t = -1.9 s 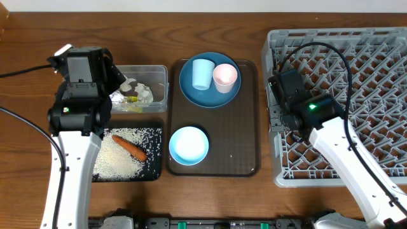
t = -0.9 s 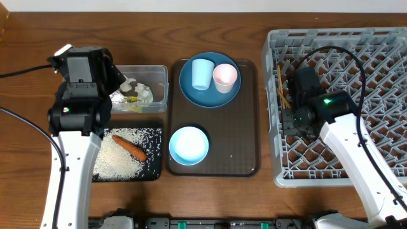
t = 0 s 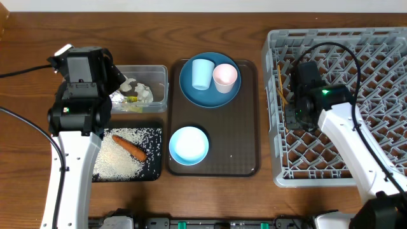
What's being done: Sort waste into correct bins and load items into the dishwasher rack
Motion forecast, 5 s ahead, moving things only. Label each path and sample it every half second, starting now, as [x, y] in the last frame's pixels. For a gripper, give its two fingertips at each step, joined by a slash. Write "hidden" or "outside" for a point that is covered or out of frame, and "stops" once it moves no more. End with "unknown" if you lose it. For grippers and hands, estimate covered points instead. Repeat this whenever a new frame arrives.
wooden chopstick: [293, 113] [293, 113] [293, 113] [293, 113] [293, 113] [292, 113] [294, 103] [292, 95] [288, 94] [282, 98] [282, 98]
robot's right gripper: [295, 120]/[304, 120] [295, 127]/[301, 127] [295, 126]/[300, 125] [294, 123]/[299, 122] [294, 124]/[296, 123] [296, 128]/[296, 128] [299, 121]/[299, 121] [295, 109]/[295, 109] [287, 112]/[301, 111] [286, 116]/[303, 115] [275, 115]/[290, 114]

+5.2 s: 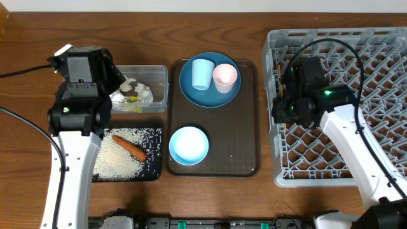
pink cup: [225, 78] [225, 78] [225, 78] [225, 78] [225, 78] [225, 78] [225, 78] [225, 78] [225, 79] [225, 80] [216, 74]
robot's left gripper: [75, 90]/[105, 68] [75, 90]/[105, 68] [75, 90]/[105, 68] [91, 90]/[120, 70] [163, 92]/[189, 77] [192, 87]/[222, 78] [197, 72]/[227, 64] [211, 81]/[226, 78] [209, 84]/[220, 81] [214, 82]/[215, 82] [211, 75]/[211, 75]
robot's right gripper: [272, 112]/[286, 112] [256, 109]/[285, 107] stops

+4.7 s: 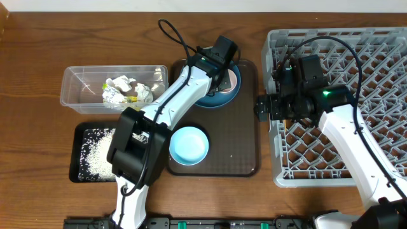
pink cup: [225, 80] [209, 70] [203, 72] [214, 86] [228, 96] [235, 102] [241, 106] [243, 109] [243, 110] [240, 106] [245, 107]
robot's left gripper: [213, 83]/[213, 83] [200, 66]/[201, 66] [186, 73]/[187, 73] [195, 84]/[195, 84] [211, 93]/[212, 93] [226, 103]/[226, 103] [227, 103]/[227, 103] [232, 109]/[232, 109] [231, 111]/[231, 111] [224, 115]/[228, 116] [216, 108]/[225, 112]
robot's right gripper: [254, 109]/[283, 107] [254, 109]/[283, 107] [254, 109]/[283, 107] [249, 115]/[261, 105] [265, 125]/[264, 101] [257, 134]/[254, 105] [248, 132]/[246, 109] [248, 128]/[247, 109] [248, 126]/[246, 106] [244, 117]/[245, 100] [247, 117]/[255, 106]

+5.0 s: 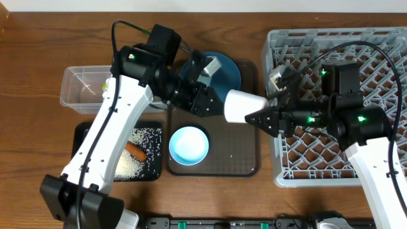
pink cup: [245, 107] [276, 107] [299, 119] [311, 128] [307, 133] [302, 138] [300, 140] [298, 141] stops
robot's left gripper: [216, 108]/[225, 112] [210, 106]/[230, 113] [209, 106]/[230, 114] [209, 106]/[230, 114] [209, 106]/[230, 114] [209, 106]/[230, 114] [209, 106]/[230, 114] [209, 106]/[230, 114] [209, 106]/[230, 114] [212, 92]/[233, 103] [200, 60]/[229, 65]
robot's right gripper: [247, 117]/[255, 106] [273, 114]/[290, 111] [301, 126]/[322, 126] [306, 132]/[328, 134] [300, 138]/[321, 140] [294, 143]/[314, 144] [290, 142]/[318, 145] stops

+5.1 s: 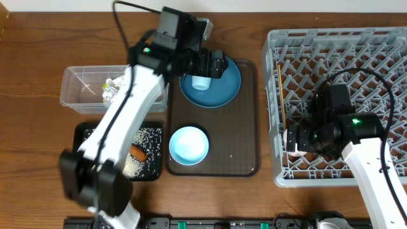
light blue cup: [202, 74] [202, 74] [203, 74] [204, 73] [205, 71] [206, 68] [200, 52] [209, 52] [219, 55] [222, 56] [226, 57]
robot's left gripper: [197, 61]/[226, 65] [192, 70]/[219, 72] [195, 50]/[222, 56] [193, 66]/[218, 74] [195, 67]/[215, 71] [195, 59]/[215, 58] [192, 47]/[201, 32] [205, 52]/[214, 35] [212, 55]/[222, 38] [216, 57]/[226, 40] [224, 60]/[234, 44]
robot's right gripper: [287, 142]/[321, 146] [287, 142]/[321, 146] [287, 142]/[321, 146] [287, 142]/[321, 146] [287, 142]/[321, 146] [287, 142]/[321, 146] [287, 142]/[321, 146] [293, 134]/[327, 135] [281, 123]/[313, 124] [246, 88]/[265, 76] [216, 86]/[243, 74]

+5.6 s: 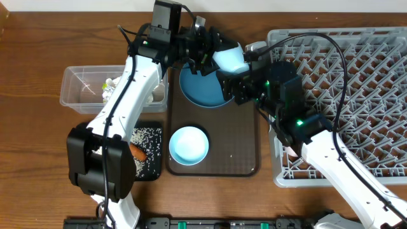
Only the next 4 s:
robot's right gripper: [217, 73]/[243, 64] [222, 73]/[242, 66] [223, 75]/[243, 69] [223, 73]/[245, 64] [221, 77]/[246, 67] [220, 73]/[243, 65] [220, 71]/[241, 63] [214, 68]/[237, 60] [213, 72]/[233, 65]

